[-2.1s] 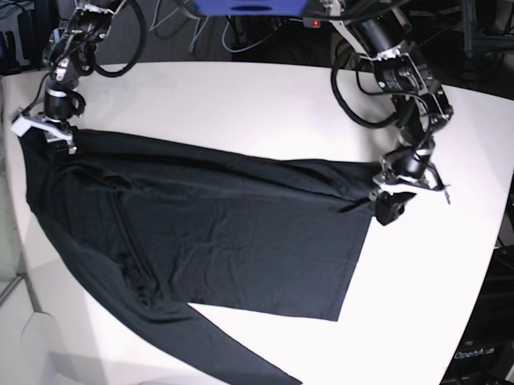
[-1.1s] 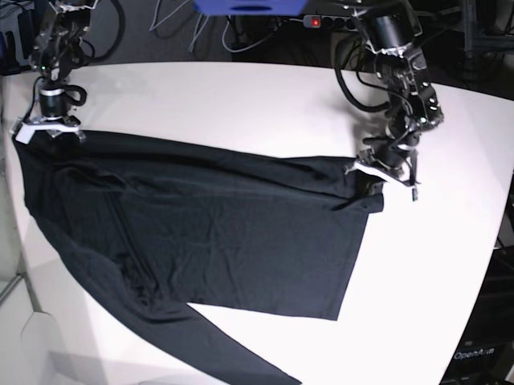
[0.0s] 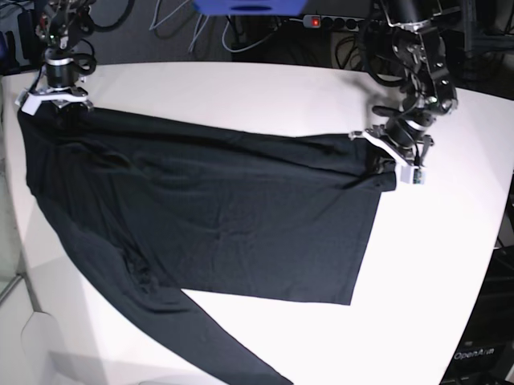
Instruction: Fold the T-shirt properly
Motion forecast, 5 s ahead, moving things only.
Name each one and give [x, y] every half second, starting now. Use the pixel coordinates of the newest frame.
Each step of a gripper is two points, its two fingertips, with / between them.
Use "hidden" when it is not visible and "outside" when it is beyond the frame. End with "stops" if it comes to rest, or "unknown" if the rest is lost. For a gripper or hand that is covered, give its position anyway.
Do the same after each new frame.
black long-sleeved T-shirt: [196, 219] [198, 207] [199, 196] [202, 189] [205, 184] [208, 180] [212, 176] [216, 171] stops
robot's left gripper: [370, 167]/[370, 167] [371, 147]/[370, 147] [379, 130]/[379, 130] [385, 119]/[385, 119] [393, 110]/[393, 110] [399, 110]/[398, 109] [402, 101]/[402, 101] [421, 99]/[420, 99] [425, 102]/[425, 102] [433, 102]/[432, 102] [434, 106]/[434, 106]
robot's right gripper: [72, 127]/[71, 126] [74, 112]/[73, 111] [79, 103]/[78, 103] [86, 94]/[85, 94] [86, 94]/[85, 93] [87, 94]/[86, 93] [90, 89]/[89, 88] [90, 87]/[89, 86] [91, 86]/[90, 86] [91, 92]/[90, 91] [81, 86]/[80, 85]

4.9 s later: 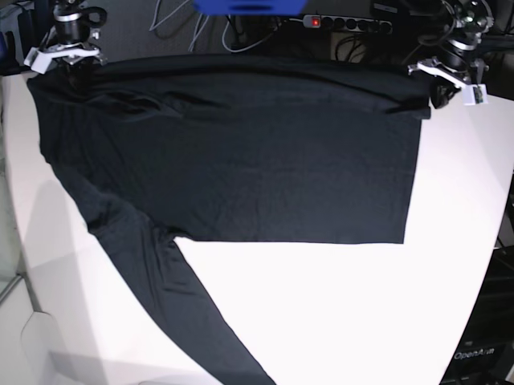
robot's left gripper: [434, 105]/[434, 105] [434, 105]/[433, 105] [433, 105]/[433, 105] [443, 123]/[443, 123] [417, 184]/[417, 184] [396, 218]/[395, 218] [389, 230]/[388, 230] [388, 221]/[387, 221] [388, 216]/[387, 216] [389, 213]/[389, 213] [389, 208]/[389, 208]
robot's right gripper: [83, 90]/[82, 89] [85, 90]/[84, 89] [80, 112]/[79, 112] [73, 123]/[72, 122] [67, 176]/[66, 176] [74, 213]/[73, 213] [105, 257]/[103, 257] [121, 280]/[114, 279] [134, 286]/[114, 287] [139, 264]/[118, 267] [142, 253]/[121, 256]

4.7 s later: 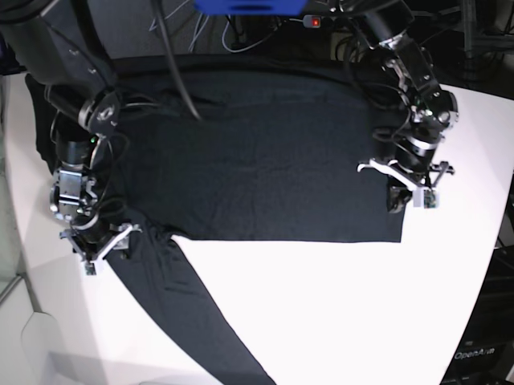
black long-sleeved T-shirt: [213, 168] [213, 168] [213, 168] [211, 168] [210, 167] [209, 164] [209, 160] stops
robot's left gripper: [388, 209]/[388, 209] [389, 208]/[389, 208] [389, 208]/[389, 208] [387, 208]/[387, 208] [387, 209]/[387, 209] [387, 209]/[387, 209] [387, 209]/[387, 209] [387, 209]/[387, 209] [387, 209]/[387, 209] [370, 223]/[363, 223] [399, 233]/[381, 238]
robot's right gripper: [131, 256]/[110, 257] [139, 254]/[127, 256] [120, 253]/[117, 253] [107, 256]/[104, 256] [98, 249]/[95, 249] [86, 233]/[84, 233] [84, 204]/[81, 204] [73, 182]/[71, 182] [82, 163]/[80, 163] stops

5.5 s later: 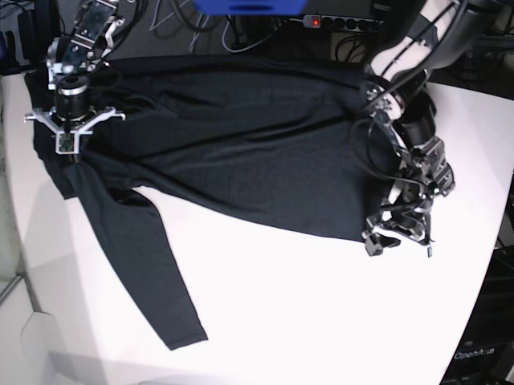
black long-sleeved T-shirt: [209, 156] [209, 156] [208, 153] [208, 148] [208, 144] [207, 140] stops
robot's left gripper: [385, 247]/[368, 253] [365, 248]/[357, 249] [365, 245]/[364, 245] [391, 232]/[389, 232] [403, 216]/[401, 216] [411, 197]/[410, 197] [412, 171]/[411, 171] [411, 169]/[410, 169] [409, 168]/[402, 168] stops
robot's right gripper: [82, 161]/[79, 161] [81, 165]/[79, 165] [81, 165]/[79, 165] [81, 165]/[79, 165] [81, 165]/[79, 165] [81, 163]/[79, 163] [81, 163]/[79, 163] [70, 159]/[67, 158] [72, 189]/[61, 187] [108, 223]/[87, 225] [138, 244]/[119, 251]

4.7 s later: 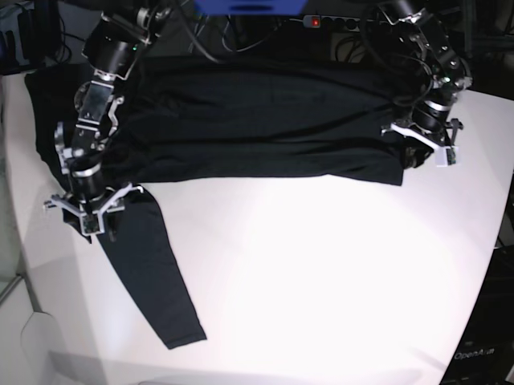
robot's right gripper: [116, 237]/[96, 240] [153, 241]/[135, 250] [180, 231]/[165, 243] [172, 235]/[165, 241] [165, 234]/[164, 235] [159, 231]/[158, 232] [140, 246]/[139, 247] [107, 263]/[89, 270] [145, 240]/[120, 253] [149, 239]/[131, 250] [146, 236]/[141, 239]

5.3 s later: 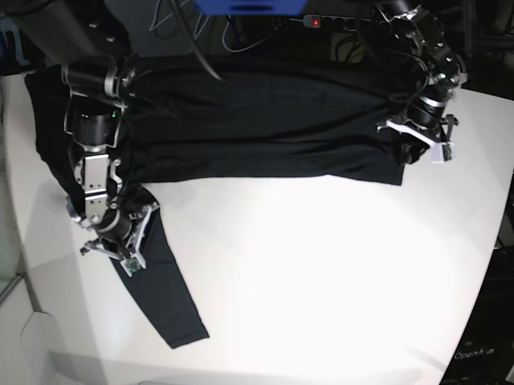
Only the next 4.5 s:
black long-sleeved T-shirt: [206, 138] [206, 136] [206, 136] [206, 136] [206, 136] [206, 134] [206, 133] [207, 130] stops
robot's right gripper: [144, 239]/[143, 240] [127, 231]/[126, 232] [112, 250]/[100, 253] [121, 249]/[93, 250] [137, 249]/[113, 251] [129, 248]/[127, 249] [107, 255]/[105, 255] [101, 237]/[99, 237] [120, 215]/[118, 216] [136, 198]/[134, 198]

